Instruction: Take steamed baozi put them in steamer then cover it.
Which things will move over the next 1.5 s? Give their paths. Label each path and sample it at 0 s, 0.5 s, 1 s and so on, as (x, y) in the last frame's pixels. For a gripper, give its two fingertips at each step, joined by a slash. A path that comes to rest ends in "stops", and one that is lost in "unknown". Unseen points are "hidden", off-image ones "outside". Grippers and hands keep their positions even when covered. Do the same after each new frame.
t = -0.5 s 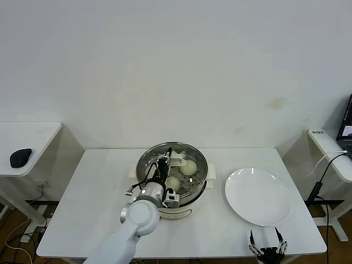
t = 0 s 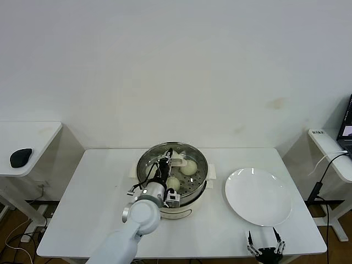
robot's left gripper: (171, 148)/(171, 150) (165, 143)/(167, 153) (146, 156)/(159, 174) (108, 187)/(133, 198)
robot's right gripper: (273, 228)/(250, 231) (272, 229)/(249, 231) (270, 228)/(247, 231) (265, 223)/(243, 228)

